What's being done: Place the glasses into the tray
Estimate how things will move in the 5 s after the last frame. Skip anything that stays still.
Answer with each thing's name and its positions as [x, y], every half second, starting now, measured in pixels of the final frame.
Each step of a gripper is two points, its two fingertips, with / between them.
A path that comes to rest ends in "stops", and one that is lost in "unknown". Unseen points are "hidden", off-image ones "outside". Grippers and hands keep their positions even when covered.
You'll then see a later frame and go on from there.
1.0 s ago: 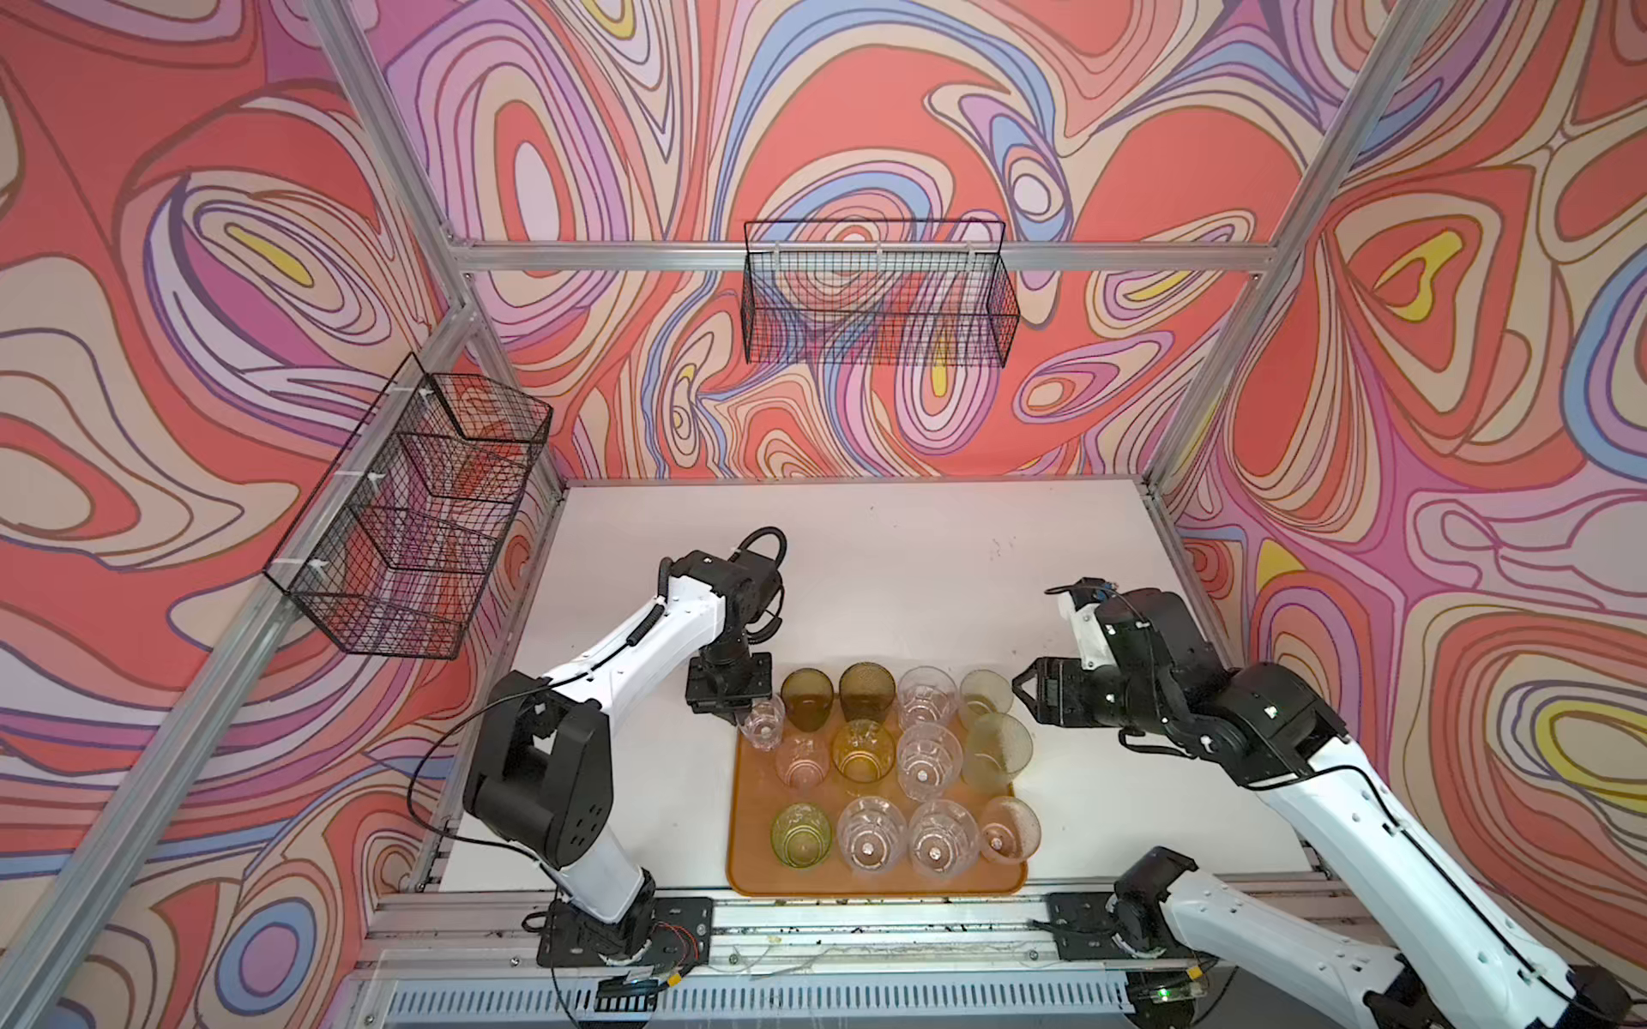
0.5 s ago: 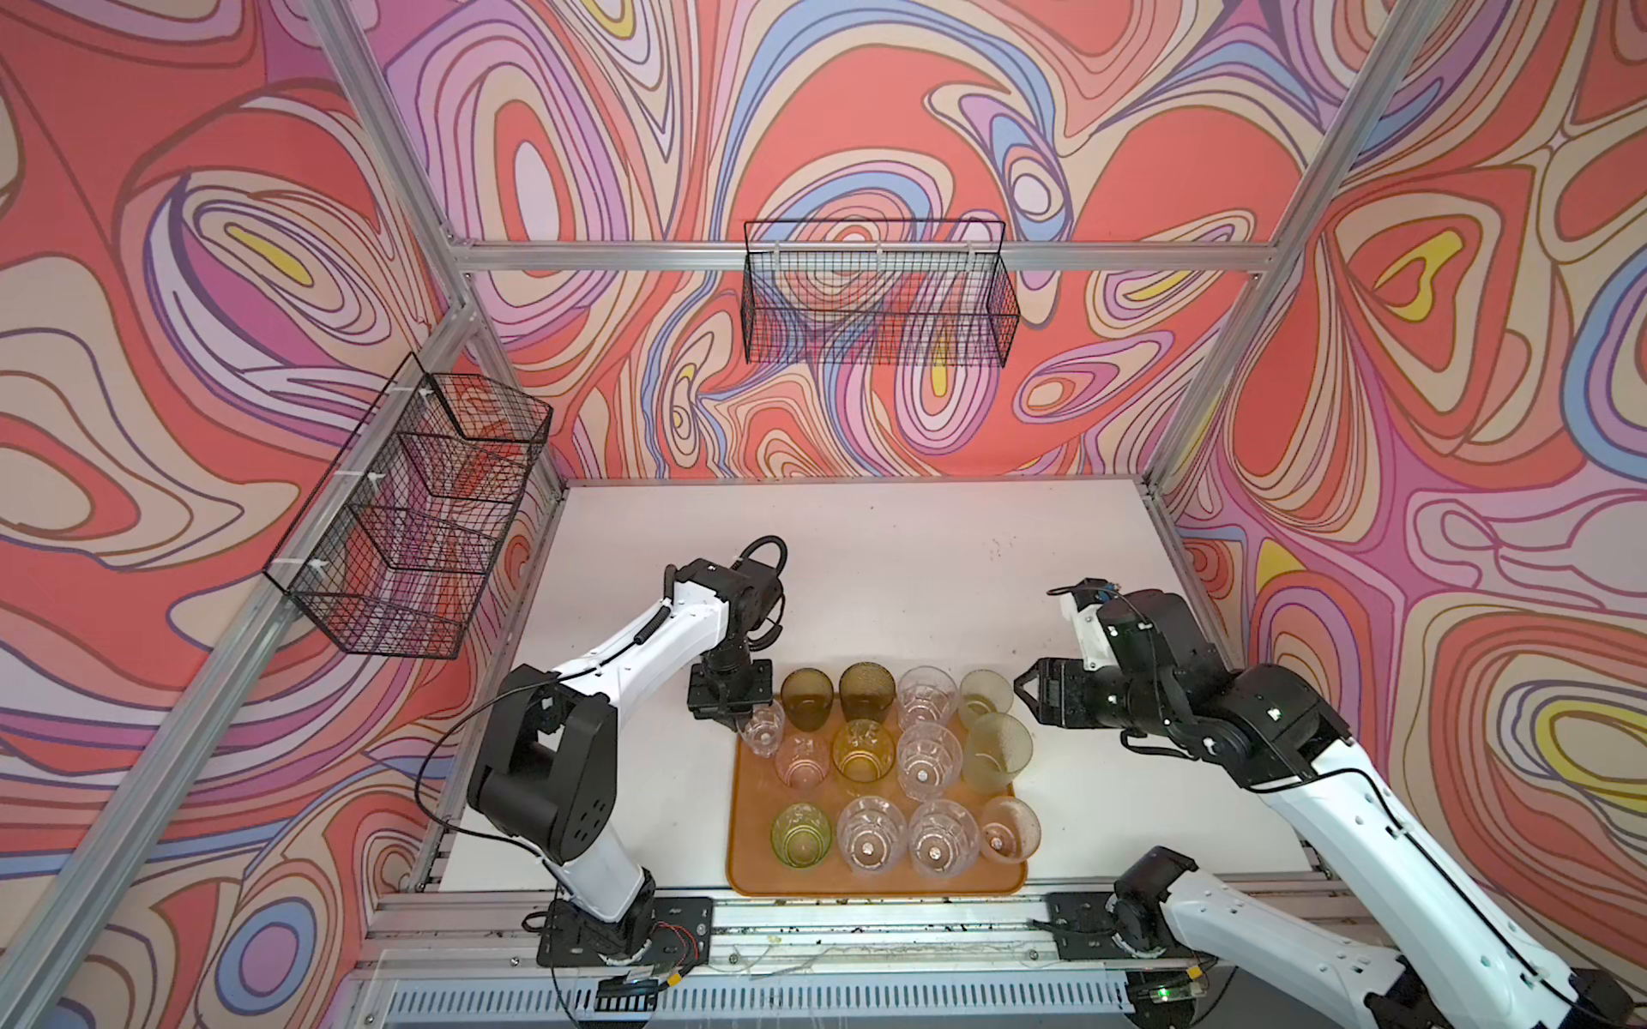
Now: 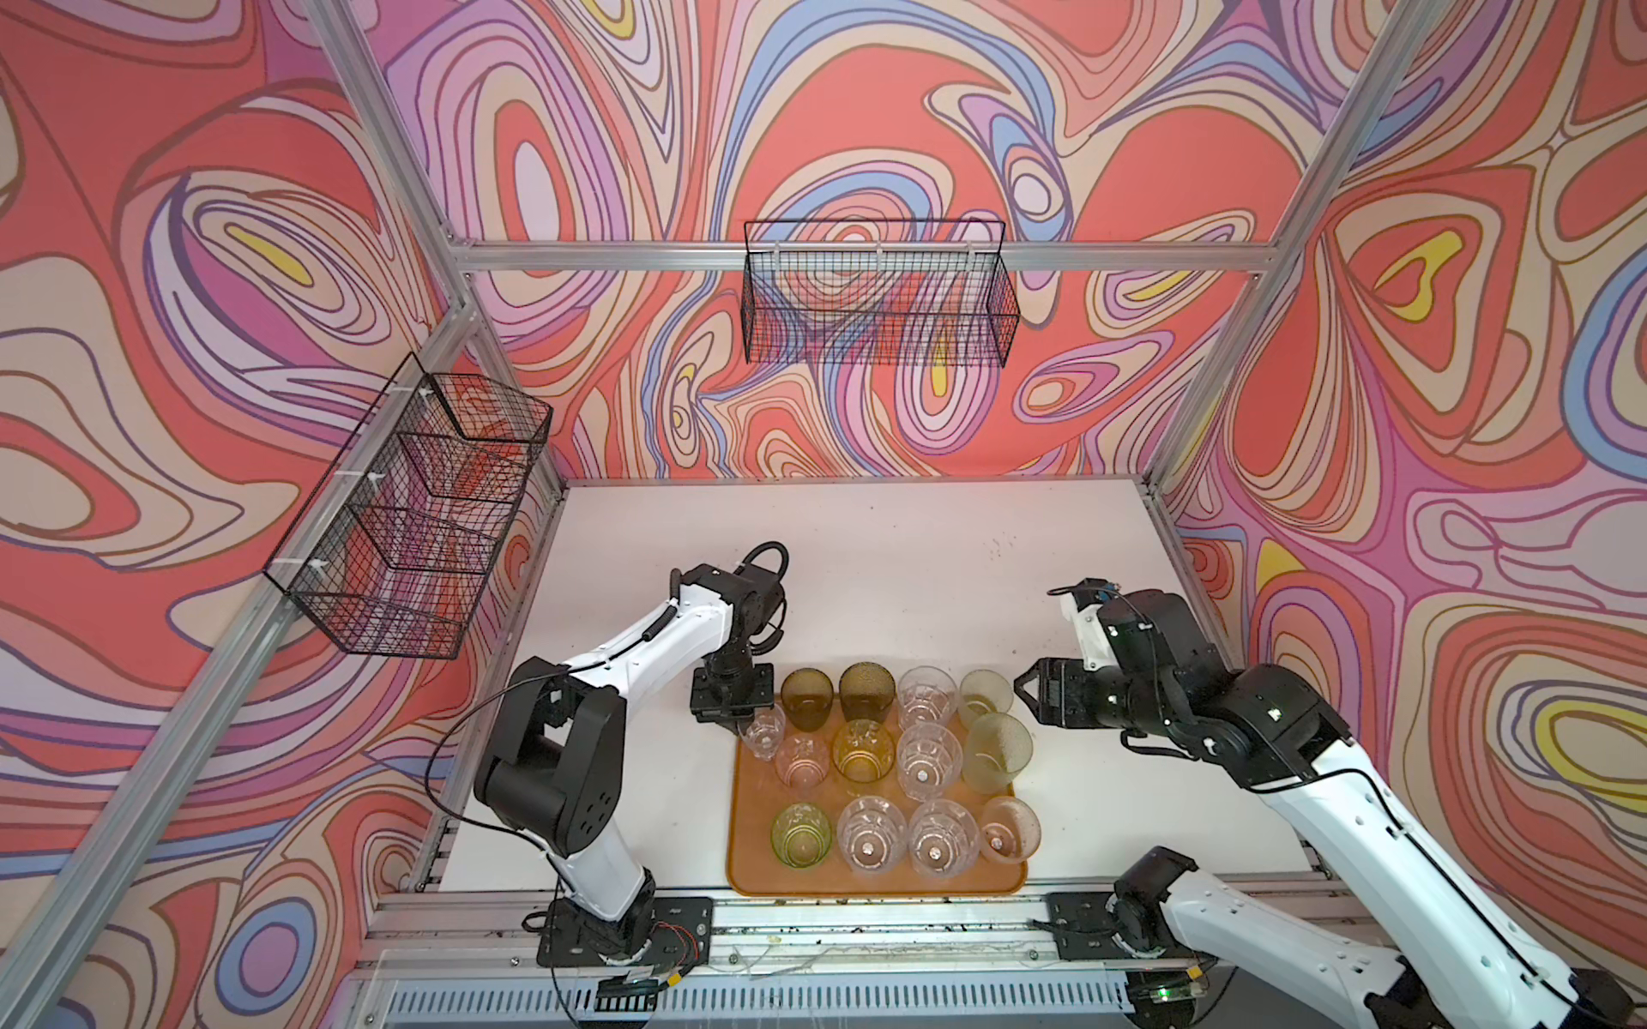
robot's left gripper: [741, 732]/[744, 732] [739, 734]/[746, 733] [737, 736]/[748, 735] [728, 735]/[756, 733] [704, 698]/[757, 693] [674, 633]/[751, 630] [621, 577]/[699, 572] [600, 578]/[670, 571] [621, 633]/[683, 624] [631, 632]/[691, 627] [630, 622]/[690, 617]
robot's right gripper: [1016, 686]/[1061, 687] [1016, 686]/[1061, 687] [1016, 686]/[1061, 687] [1016, 686]/[1061, 687] [1012, 675]/[1057, 675] [1006, 618]/[1067, 614] [1008, 551]/[1079, 543] [1092, 542]/[1160, 555] [1082, 594]/[1142, 610] [1060, 609]/[1115, 622] [1025, 597]/[1080, 597]

